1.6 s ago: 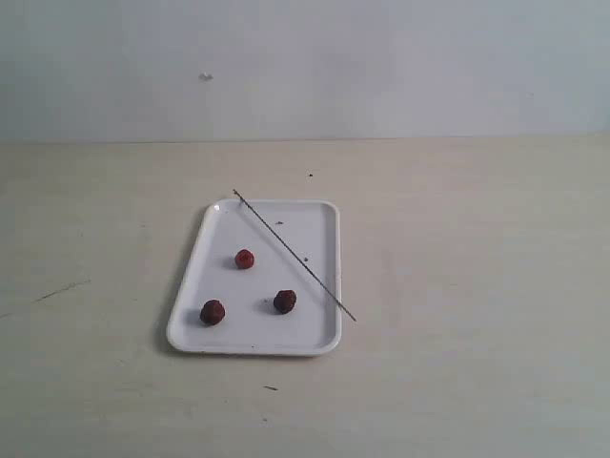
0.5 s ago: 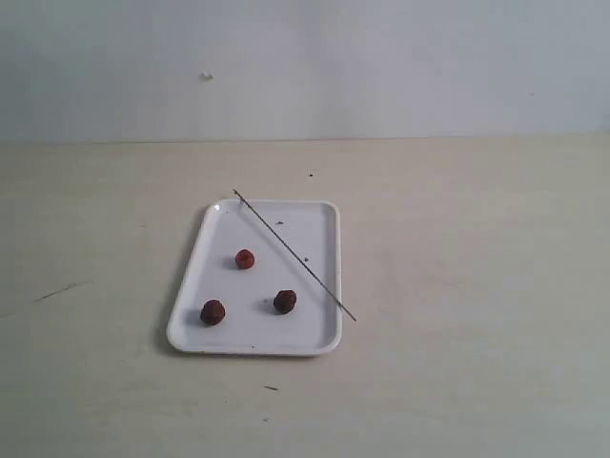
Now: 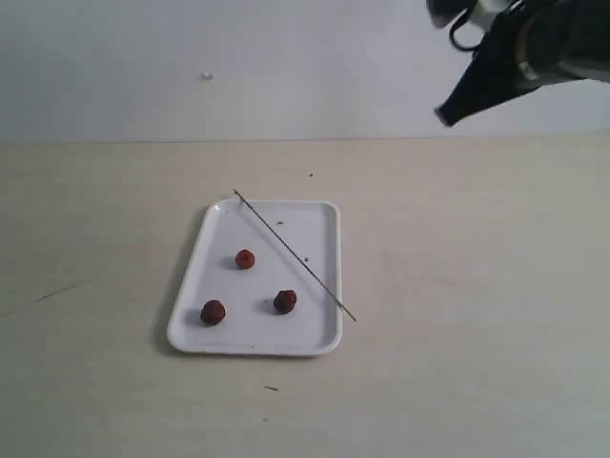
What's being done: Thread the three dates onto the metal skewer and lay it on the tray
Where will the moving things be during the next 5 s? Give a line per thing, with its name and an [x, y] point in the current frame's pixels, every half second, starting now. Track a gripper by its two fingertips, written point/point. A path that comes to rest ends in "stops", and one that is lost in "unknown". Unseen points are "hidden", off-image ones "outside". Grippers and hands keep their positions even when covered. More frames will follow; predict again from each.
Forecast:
thin metal skewer: [295, 255] [295, 255] [295, 255] [295, 255] [295, 255] [303, 251] [316, 229] [329, 195] [352, 231] [365, 264] [357, 228]
robot's right gripper: [481, 68]/[481, 68] [353, 194]/[362, 188] [307, 276]/[329, 258] [301, 280]/[323, 263] [301, 288]/[321, 272] [311, 278]/[313, 278] [325, 245]/[326, 244] [349, 202]/[351, 201] [369, 232]/[370, 231] [407, 327]/[408, 325] [379, 267]/[381, 266]

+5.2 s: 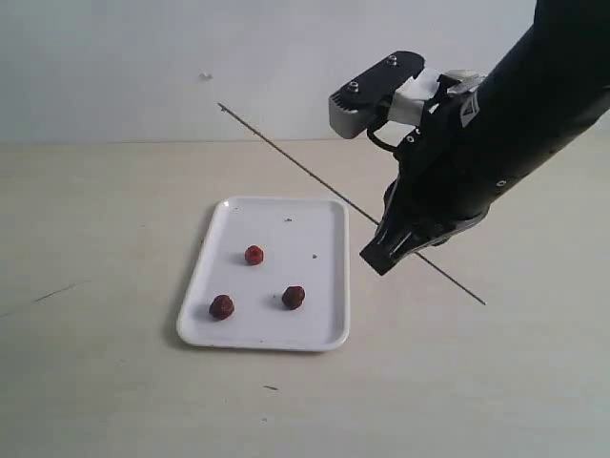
thin metal skewer: [352, 203] [384, 211] [417, 218] [435, 220] [432, 216] [430, 213] [430, 212] stops
bright red date: [254, 255] [254, 255] [254, 255] [254, 255] [254, 255] [254, 255] [254, 255] [254, 254] [255, 253] [256, 251] [256, 238]
robot's left gripper: outside [79, 61]/[80, 61] [51, 198]/[51, 199] [238, 204]/[235, 227] [246, 234]/[233, 266] [258, 236]/[245, 268] [264, 240]/[251, 272] [266, 242]/[254, 272] [266, 240]/[254, 270] [264, 245]/[255, 266] [262, 249]/[257, 263]
robot's right gripper: [382, 242]/[384, 240] [460, 209]/[462, 208] [457, 243]/[458, 242] [450, 250]/[452, 249] [447, 245]/[449, 244] [447, 244]/[449, 243] [446, 243]/[448, 242] stops

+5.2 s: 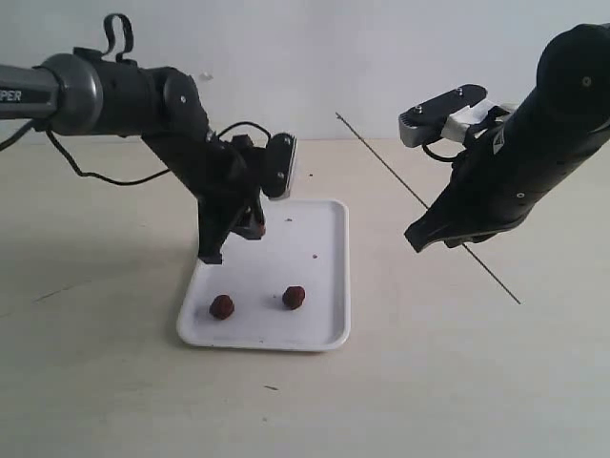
thin metal skewer: [428, 208] [387, 213] [346, 219] [305, 224] [311, 247] [313, 253] stops
bright red date: [255, 229] [219, 201] [183, 174] [147, 146] [175, 155] [181, 165] [181, 165] [196, 171] [185, 172] stops
robot's left gripper: [260, 226]/[257, 241] [207, 175]/[211, 184] [158, 125]/[164, 119] [148, 148]/[156, 141] [181, 159]/[190, 153] [181, 168]/[189, 163] [181, 168]/[189, 163] [195, 172]/[204, 168] [184, 172]/[192, 169] stops
robot's right gripper: [445, 239]/[446, 239] [402, 296]/[404, 295] [333, 299]/[334, 298] [340, 263]/[341, 261] [345, 280]/[346, 278] [345, 289]/[346, 288] [342, 290]/[343, 289] stops

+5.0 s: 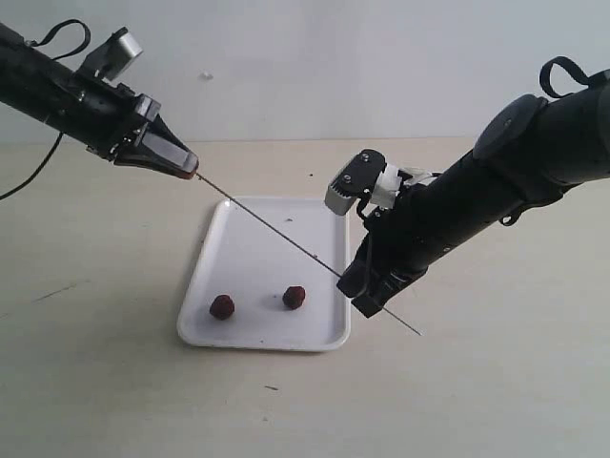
thin metal skewer: [308, 253] [309, 252] [302, 246] [292, 239] [288, 236] [291, 230] [291, 219] [286, 206] [276, 194] [278, 176] [279, 161]
bright red date: [189, 170] [202, 171] [199, 165] [193, 159] [184, 158] [191, 154] [198, 151] [218, 156] [234, 152] [252, 138] [255, 126]
robot's left gripper: [188, 171]/[196, 168] [202, 172]/[210, 169] [215, 167]/[224, 165] [195, 162]/[203, 159] [187, 162]/[196, 158] [194, 158]/[203, 154] [201, 155]/[210, 150] [220, 161]/[229, 154] [234, 160]/[244, 152] [235, 163]/[258, 143] [209, 176]/[224, 174]
robot's right gripper: [340, 291]/[341, 289] [340, 291]/[341, 289] [332, 280]/[333, 279] [319, 274]/[319, 272] [311, 268]/[312, 267] [313, 261]/[313, 259] [325, 260]/[326, 258] [321, 245]/[322, 244] [301, 238]/[302, 237] [292, 226]/[294, 225] [311, 197]/[312, 196]

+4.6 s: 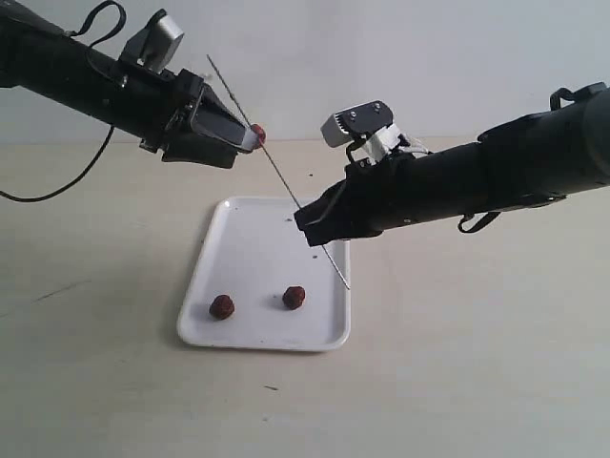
thin metal skewer: [278, 172] [280, 159] [275, 142] [263, 121] [321, 125] [359, 143] [361, 150] [361, 150] [361, 150] [361, 151] [359, 163]
bright red date: [255, 135] [255, 124] [245, 103] [223, 70] [292, 84] [331, 102] [333, 109] [333, 109] [333, 109] [332, 110] [329, 122]
robot's left gripper: [236, 161]/[258, 144] [192, 174]/[206, 171] [170, 225]/[186, 229] [188, 248]/[209, 259] [204, 294]/[223, 324] [213, 287]/[246, 307] [211, 299]/[247, 317] [213, 298]/[250, 314] [215, 309]/[249, 324] stops
robot's right gripper: [296, 222]/[297, 221] [311, 198]/[312, 197] [290, 196]/[291, 196] [270, 165]/[272, 164] [348, 172]/[350, 171] [376, 194]/[377, 194] stops

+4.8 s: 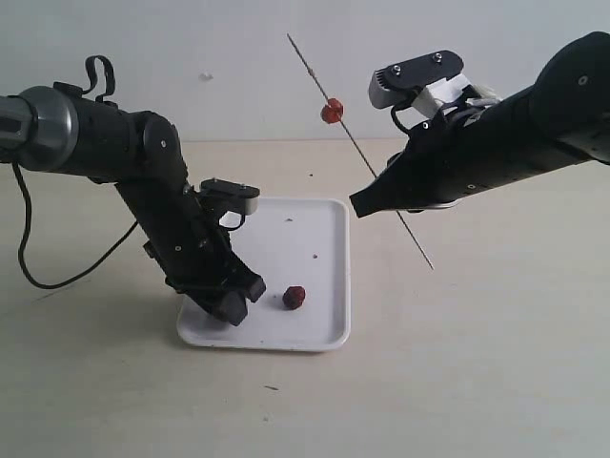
thin metal skewer: [360, 152] [358, 181] [355, 210] [353, 239] [322, 246] [304, 251] [304, 248] [302, 249] [299, 251] [293, 231] [287, 210]
bright red date: [332, 111] [325, 139] [318, 167] [312, 196] [283, 203] [266, 207] [266, 203] [267, 205] [268, 207] [264, 190] [260, 173]
dark red date: hidden hidden hidden [215, 134] [218, 132] [218, 134] [216, 136] [217, 136] [218, 135] [228, 137] [238, 140]
robot's left gripper: [219, 310]/[246, 322] [221, 316]/[240, 325] [226, 280]/[246, 283] [218, 142]/[230, 128] [220, 135]/[232, 122] [220, 138]/[232, 125] [217, 142]/[229, 131] [217, 140]/[229, 127] [219, 140]/[231, 128] [235, 144]/[248, 133] [241, 147]/[253, 135]
robot's right gripper: [376, 196]/[377, 195] [375, 197]/[377, 197] [374, 210]/[375, 209] [369, 272]/[370, 271] [327, 294]/[329, 293] [316, 290]/[317, 290] [317, 285]/[319, 284] [314, 282]/[315, 282] [314, 292]/[315, 292] [300, 263]/[301, 263] [286, 224]/[287, 224]

